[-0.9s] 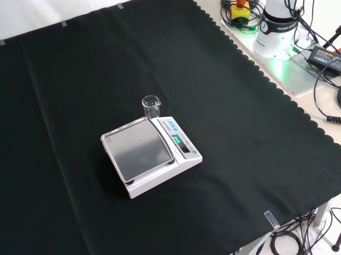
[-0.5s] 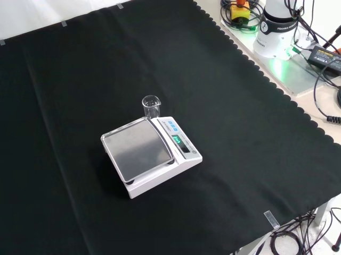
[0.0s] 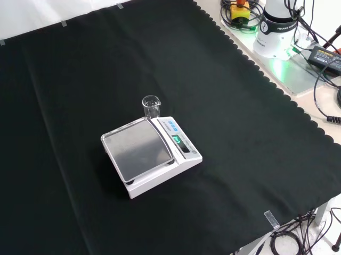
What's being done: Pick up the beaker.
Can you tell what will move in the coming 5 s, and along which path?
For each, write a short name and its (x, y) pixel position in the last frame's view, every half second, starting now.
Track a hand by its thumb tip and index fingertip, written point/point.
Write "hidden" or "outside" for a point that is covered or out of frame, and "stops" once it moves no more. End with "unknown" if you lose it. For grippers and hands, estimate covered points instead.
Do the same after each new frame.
white five-fingered robot hand: outside outside outside (161, 25)/(113, 13) (160, 38)/(113, 29) (159, 52)/(113, 45) (161, 68)/(116, 64) (164, 86)/(122, 86) (165, 96)/(125, 96) (166, 101)/(128, 102) (169, 105)/(132, 104)

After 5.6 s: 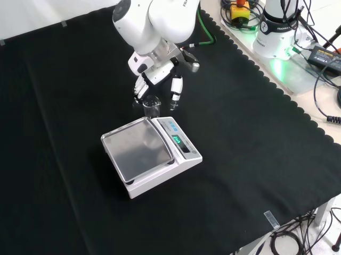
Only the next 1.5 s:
white five-fingered robot hand: (172, 109)/(137, 107) (172, 110)/(141, 108) (170, 108)/(144, 106) (170, 108)/(145, 105)

